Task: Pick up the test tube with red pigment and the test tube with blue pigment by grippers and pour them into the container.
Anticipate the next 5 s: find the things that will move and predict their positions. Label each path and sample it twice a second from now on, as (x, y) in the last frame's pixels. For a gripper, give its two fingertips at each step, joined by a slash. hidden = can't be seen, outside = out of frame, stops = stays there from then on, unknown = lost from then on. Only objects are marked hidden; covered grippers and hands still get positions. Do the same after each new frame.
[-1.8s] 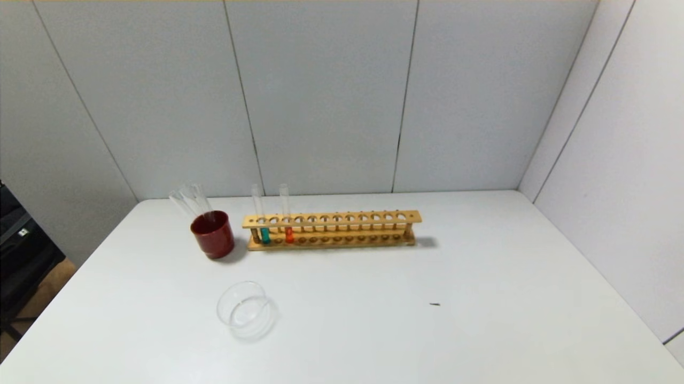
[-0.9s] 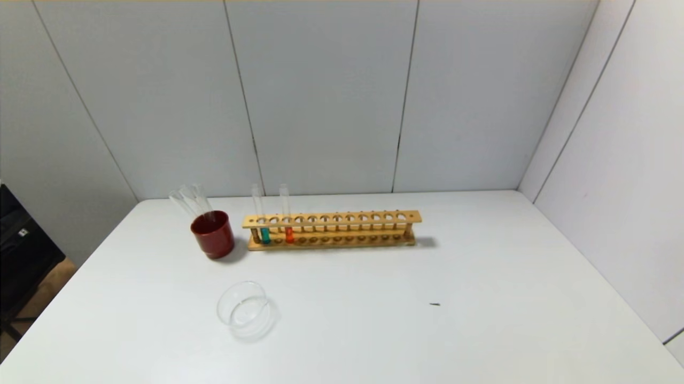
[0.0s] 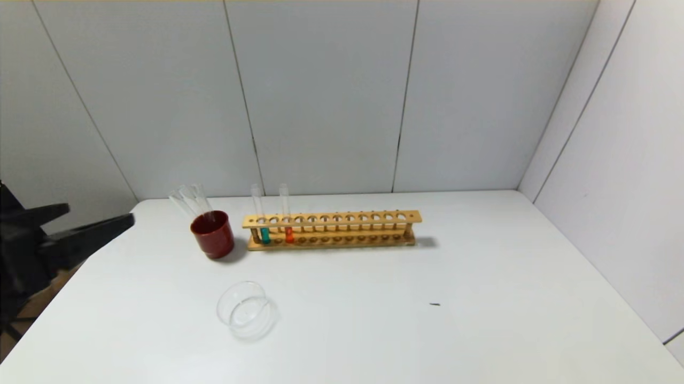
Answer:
test tube with blue pigment: (261, 214) (261, 214) (261, 214) (261, 214) (261, 214) (259, 207) (252, 185) (245, 164) (188, 184) (128, 206) (133, 212)
robot's left gripper: (73, 204)/(133, 210) (168, 198)/(215, 202) (201, 202)/(244, 205) (223, 202)/(262, 202) (235, 197)/(272, 197) (250, 197)/(265, 197) (257, 188)/(264, 188) (239, 136)/(247, 135) (197, 145)/(206, 147) (134, 182)/(143, 186) (135, 197)/(141, 203)

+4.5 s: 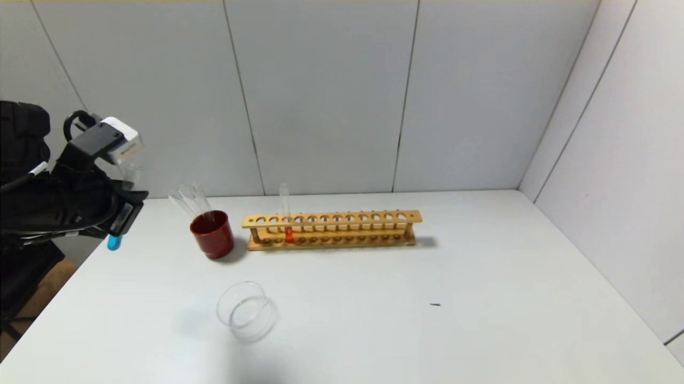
test tube with blue pigment: (124, 208) (134, 212) (144, 217) (154, 221) (158, 224) hidden hidden hidden (182, 230) (193, 237) (198, 245)
robot's left gripper: (133, 184)/(141, 189) (136, 196)/(143, 202) (161, 198)/(164, 205) (171, 203)/(174, 211) (176, 206)/(179, 214) (182, 207)/(183, 215) (194, 219)/(194, 227) (197, 219)/(196, 228) (199, 225)/(196, 233) (208, 232)/(206, 241) (209, 240)/(205, 248)

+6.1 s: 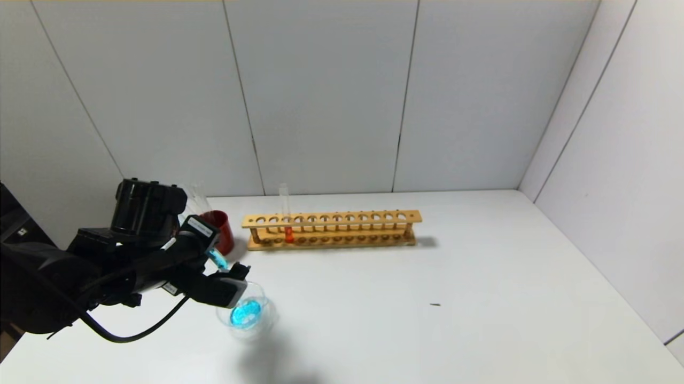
test tube with blue pigment: (204, 246) (201, 244) (201, 241) (202, 236) (203, 229) (202, 224) (199, 219) (195, 209) (191, 198) (192, 189) (205, 190)
robot's left gripper: (215, 239)/(210, 247) (214, 242)/(209, 249) (214, 240)/(209, 246) (215, 237)/(210, 243) (217, 232)/(211, 237) (217, 230)/(211, 235) (215, 218)/(210, 225) (205, 210)/(208, 218) (207, 166)/(216, 169) (187, 169)/(195, 169) (203, 174)/(211, 174)

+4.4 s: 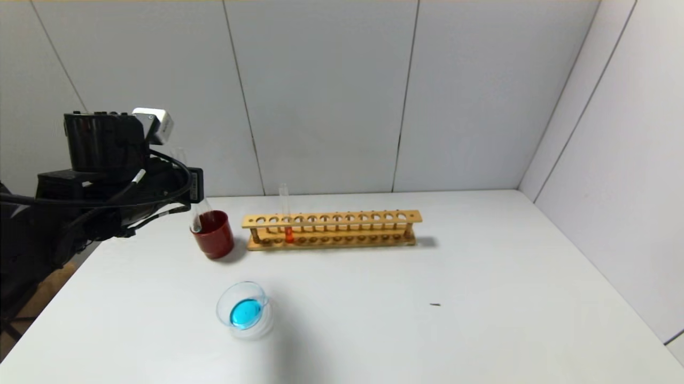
test tube with blue pigment: (188, 190) (204, 188) (209, 198) (211, 206) (211, 210) (212, 213) (213, 216) (214, 217) hidden hidden hidden
robot's left gripper: (184, 168)/(193, 168) (202, 171)/(210, 171) (202, 175)/(210, 175) (207, 183)/(214, 183) (203, 186)/(218, 186) (188, 183)/(231, 184) (191, 159)/(240, 161) (210, 168)/(264, 173) (237, 205)/(289, 209) (260, 197)/(305, 200) (265, 198)/(307, 200)

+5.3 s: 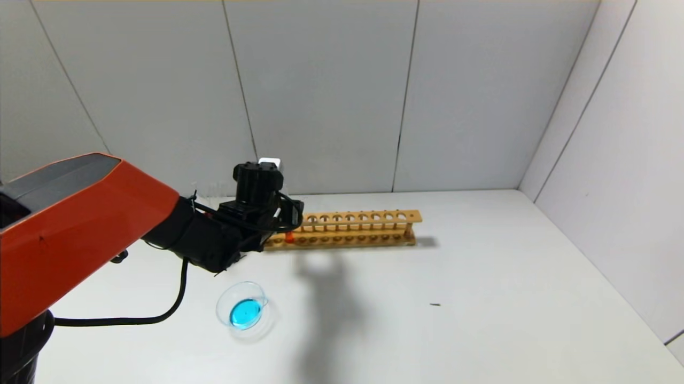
test tube with red pigment: (286, 213) (286, 207) (283, 194) (270, 180) (243, 191) (228, 219) (213, 246) (205, 252) (199, 253) stops
robot's left gripper: (272, 199)/(302, 200) (284, 194)/(291, 194) (282, 178)/(289, 179) (271, 144)/(278, 145) (245, 169)/(253, 174) (240, 230)/(244, 238) (244, 243)/(246, 252) (235, 253)/(237, 262) (220, 253)/(220, 262) (215, 253)/(213, 262) (208, 254)/(206, 262)

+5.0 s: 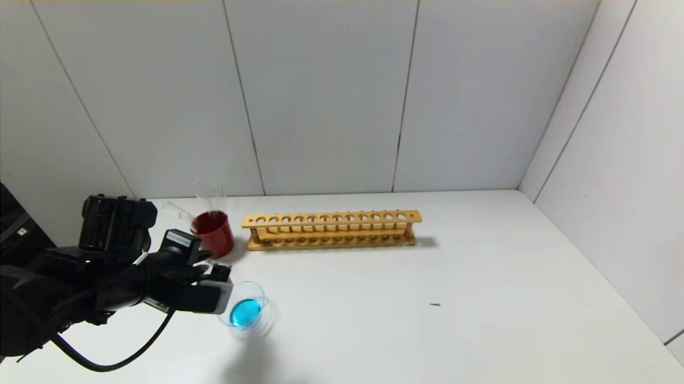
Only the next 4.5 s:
test tube with red pigment: (197, 252) (197, 252) (198, 252) (199, 252) (202, 252) (202, 249) (201, 242) (199, 235) (198, 231) (194, 225)
robot's left gripper: (208, 254)/(206, 262) (208, 254)/(205, 261) (210, 254)/(206, 261) (212, 255)/(207, 262) (215, 256)/(210, 262) (216, 252)/(211, 259) (215, 245)/(210, 251) (211, 240)/(205, 246) (210, 240)/(204, 245) (208, 233)/(203, 239)

